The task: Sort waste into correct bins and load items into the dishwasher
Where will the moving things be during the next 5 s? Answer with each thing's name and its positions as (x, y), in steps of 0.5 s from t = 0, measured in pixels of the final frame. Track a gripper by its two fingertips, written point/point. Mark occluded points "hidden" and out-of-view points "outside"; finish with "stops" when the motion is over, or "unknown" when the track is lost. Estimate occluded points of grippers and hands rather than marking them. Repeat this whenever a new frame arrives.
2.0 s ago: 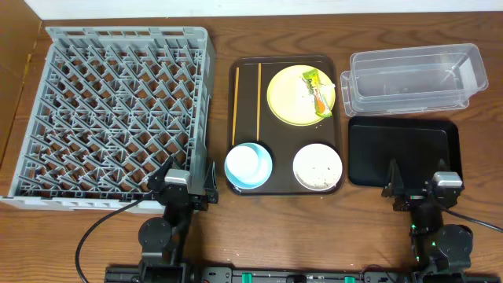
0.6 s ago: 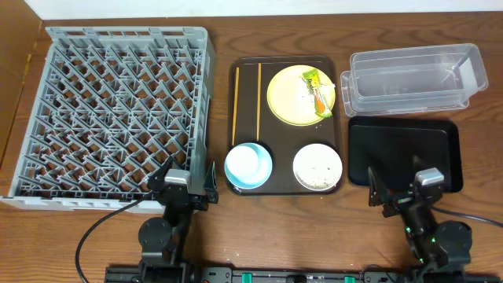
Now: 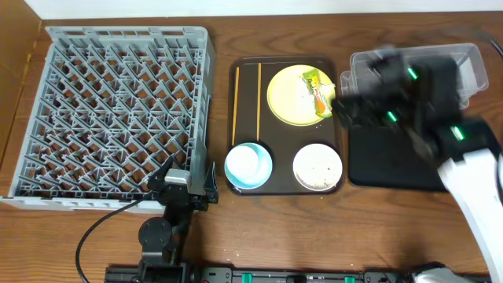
yellow-green snack wrapper: (317, 93) (317, 93) (336, 90) (372, 86) (388, 87) (388, 87) (388, 87) (388, 87) hidden (394, 98) (394, 98)
crumpled white napkin: (313, 93) hidden (313, 93) (313, 93) (313, 93) hidden hidden hidden (380, 79) stops
pale pink bowl: (317, 167) (317, 167) (317, 167) (317, 167) (317, 167) (317, 167) (317, 167) (317, 167) (317, 167) (319, 161) (330, 135)
right gripper: (334, 106)/(354, 118) (297, 88)/(308, 107) (328, 87)/(337, 101) (365, 81)/(373, 90) (371, 62)/(391, 79) (286, 97)/(310, 96) (303, 94)/(312, 94) (353, 88)/(363, 94) (304, 142)/(320, 149) (292, 173)/(305, 167) (308, 145)/(318, 143)

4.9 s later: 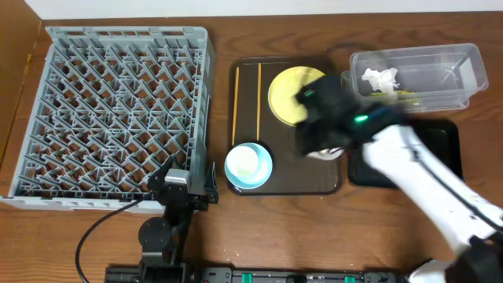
pale pink bowl: (325, 137) (350, 129) (375, 121) (384, 120) (384, 115) (378, 121) (364, 123) (363, 116) (353, 116) (335, 130) (319, 149)
right gripper: (302, 148)/(313, 145) (333, 134)/(341, 135) (364, 121)/(368, 126) (376, 117)/(380, 124) (376, 111)/(380, 119) (371, 116)/(374, 123) (356, 120)/(360, 127) (355, 115)/(359, 122) (344, 114)/(348, 120) (320, 129)/(327, 134) (297, 150)/(309, 152)

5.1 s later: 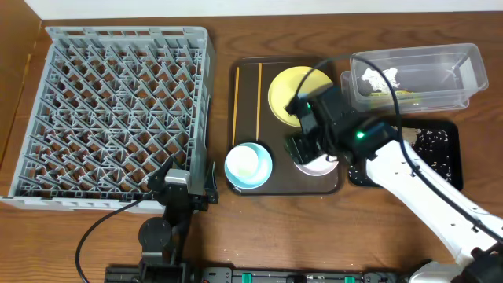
white cup: (243, 162) (243, 162) (248, 133) (252, 122) (247, 130) (234, 140) (228, 135) hidden hidden (108, 182) hidden
left gripper: (171, 158)/(213, 163) (181, 160)/(221, 164) (217, 143)/(228, 150) (235, 138)/(234, 146) (235, 144)/(232, 147) (237, 155)/(233, 150) (226, 149)/(221, 148) (187, 158)/(178, 166) (148, 167)/(135, 185) (126, 167)/(110, 190) (192, 148)/(186, 172)
right gripper: (292, 155)/(306, 156) (251, 161)/(261, 172) (259, 127)/(268, 140) (263, 112)/(273, 123) (262, 110)/(268, 122) (250, 115)/(260, 130) (253, 114)/(263, 131) (256, 122)/(269, 135) (258, 130)/(276, 139) (258, 132)/(277, 140) (282, 112)/(292, 122)

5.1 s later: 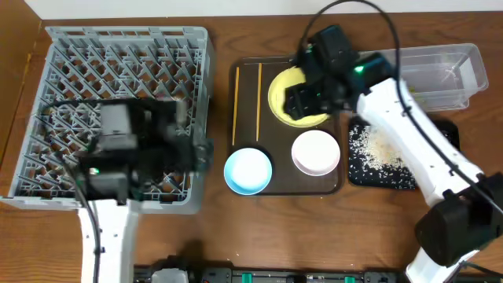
left gripper: (209, 144)/(206, 167) (225, 146)/(222, 175) (225, 146)/(222, 175) (225, 146)/(222, 175) (225, 146)/(222, 175) (225, 146)/(222, 175) (227, 140)/(224, 168) (243, 113)/(239, 140) (262, 110)/(263, 124) (257, 119)/(265, 121) (245, 111)/(251, 113)
right gripper: (288, 107)/(296, 117) (305, 113)/(316, 130) (308, 128)/(325, 156) (382, 118)/(424, 110) (376, 165)/(424, 155) (372, 167)/(420, 156) stops

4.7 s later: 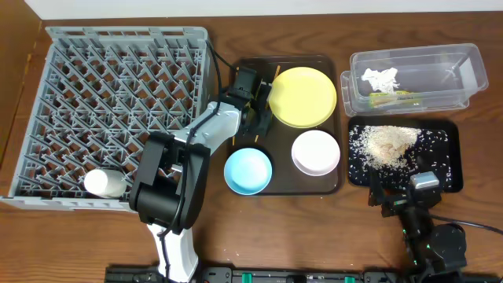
wooden chopstick: (267, 104) (240, 97) (242, 102) (244, 106) (247, 107) (245, 108) (222, 113) (195, 119) (189, 120) (189, 120) hidden
wooden chopstick: (235, 106) (235, 106) (237, 106) (239, 107) (239, 107) (239, 107) (239, 107) (239, 107) (239, 107) (247, 106) (231, 87)
left gripper: (260, 119)/(266, 121) (235, 105)/(240, 107) (239, 110)/(247, 112) (244, 115)/(254, 117) (244, 118)/(256, 119) (242, 120)/(249, 121) (223, 116)/(231, 117) (198, 110)/(211, 112) (229, 112)/(244, 114) (244, 114)/(253, 115) (226, 108)/(232, 108)

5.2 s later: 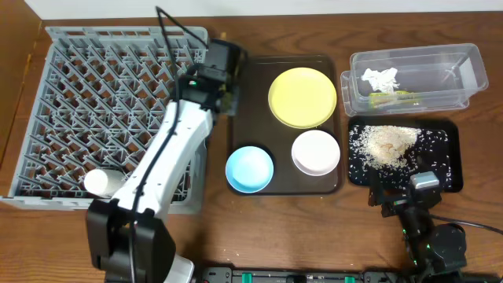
pale pink bowl: (316, 153) (316, 153) (318, 154) (321, 157) (264, 120) (164, 96) (151, 99) (154, 99) (174, 89) (179, 88) (184, 88)
wooden chopstick: (218, 75) (192, 118) hidden (191, 119) hidden (191, 119) (191, 119) hidden hidden hidden (191, 119)
left gripper: (213, 103)/(219, 104) (195, 114)/(209, 116) (265, 128)/(277, 130) (294, 150)/(302, 147) (245, 123)/(252, 120) (152, 97)/(158, 106) (141, 91)/(147, 104) (147, 86)/(153, 99) (174, 85)/(178, 96) (201, 124)/(210, 130) (228, 164)/(242, 165)

